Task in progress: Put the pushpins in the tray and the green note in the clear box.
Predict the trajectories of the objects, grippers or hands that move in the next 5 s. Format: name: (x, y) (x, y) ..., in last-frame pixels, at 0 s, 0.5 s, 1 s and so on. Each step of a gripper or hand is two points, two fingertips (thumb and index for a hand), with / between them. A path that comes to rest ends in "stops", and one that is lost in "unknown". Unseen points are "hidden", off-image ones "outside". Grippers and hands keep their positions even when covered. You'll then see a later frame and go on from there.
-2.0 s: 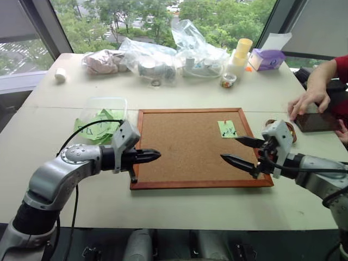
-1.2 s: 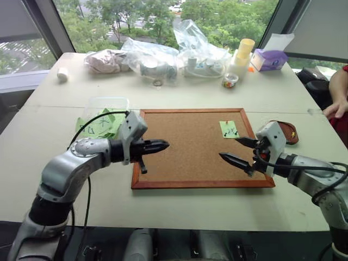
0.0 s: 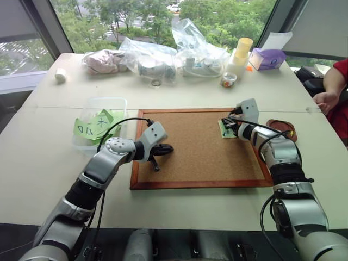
red pushpin: (226, 122) (227, 121) (228, 117) (226, 117) (225, 116) (226, 114) hidden hidden (264, 122) (264, 123) hidden
black pushpin: (224, 134) (226, 134) (227, 133) (220, 133) stops
green note: (228, 129) (229, 128) (231, 127) (226, 127) (226, 127) (224, 128) (222, 128) stops
left gripper: (173, 150)/(172, 148) (175, 150)/(173, 148) (176, 150)/(175, 148) (169, 152)/(168, 151) stops
right gripper: (222, 120)/(229, 117) (225, 119)/(228, 118) (226, 116)/(229, 115) (224, 116)/(227, 115) (224, 115)/(227, 114) (224, 113)/(227, 112) (243, 113)/(246, 112) (268, 120)/(271, 119) (264, 121)/(270, 120) (252, 123)/(264, 120) (235, 126)/(251, 122)
human hand on the left: (314, 99)/(320, 108) (315, 99)/(319, 104) (314, 99)/(319, 108) (302, 91)/(306, 100) (301, 90)/(306, 100) (301, 90)/(306, 99) (300, 90)/(306, 100) (299, 91)/(305, 100) (300, 91)/(306, 100) stops

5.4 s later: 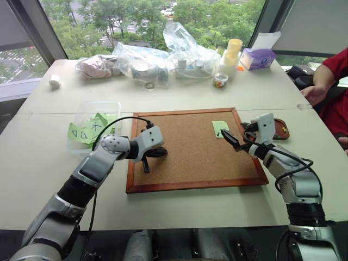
blue pushpin: (229, 132) (229, 132) (230, 129) (255, 118) hidden hidden hidden (281, 133) stops
black pushpin: (218, 134) (218, 134) (219, 132) (218, 133) (217, 134) (217, 134) (217, 134) (217, 134) (217, 134) (217, 133) (222, 120)
green note: (221, 129) (221, 129) (223, 128) (221, 128) (221, 128) (221, 128) (221, 128) (221, 128) (221, 128) (220, 128) (226, 116)
right gripper: (221, 129)/(241, 123) (225, 130)/(231, 129) (228, 128)/(231, 127) (253, 116)/(256, 115) (269, 121)/(273, 120) (268, 124)/(283, 120) (243, 125)/(261, 119) (214, 125)/(233, 117) (210, 132)/(222, 127) (213, 133)/(217, 131) (220, 119)/(223, 118)
human hand on the right: (339, 139)/(345, 151) (344, 142)/(345, 151) (345, 143)/(347, 151) (343, 143)/(346, 151) (340, 142)/(345, 151) outside outside (340, 140)/(345, 151) (344, 142)/(345, 151) (346, 142)/(344, 151) outside

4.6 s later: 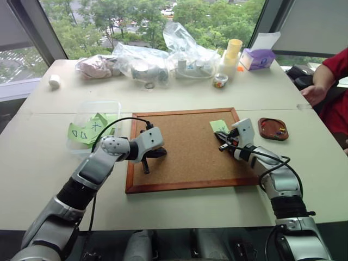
black pushpin: (216, 133) (223, 116) (221, 117) (224, 110) (224, 105) (223, 104) (225, 100) hidden hidden hidden (275, 126)
green note: (220, 128) (228, 113) (219, 130) (220, 122) (219, 118) (218, 117) (219, 114) (216, 118) (211, 126) (206, 130) (202, 132)
left gripper: (167, 153)/(166, 151) (168, 152)/(167, 150) (196, 111)/(191, 109) (209, 129)/(203, 127) (225, 118)/(216, 117) (225, 116)/(220, 114) (224, 111)/(221, 111) (221, 116)/(219, 115) (216, 126)/(214, 125) (211, 131)/(209, 130) (206, 133)/(204, 132)
right gripper: (214, 133)/(217, 132) (221, 116)/(224, 114) (219, 117)/(221, 115) (223, 110)/(225, 107) (222, 105)/(224, 103) (221, 103)/(224, 101) (223, 100)/(226, 98) (241, 107)/(244, 105) (270, 119)/(273, 118) (274, 124)/(278, 123) (272, 125)/(279, 123)
human hand on the left: (301, 92)/(306, 101) (304, 92)/(309, 101) (309, 93)/(315, 102) stops

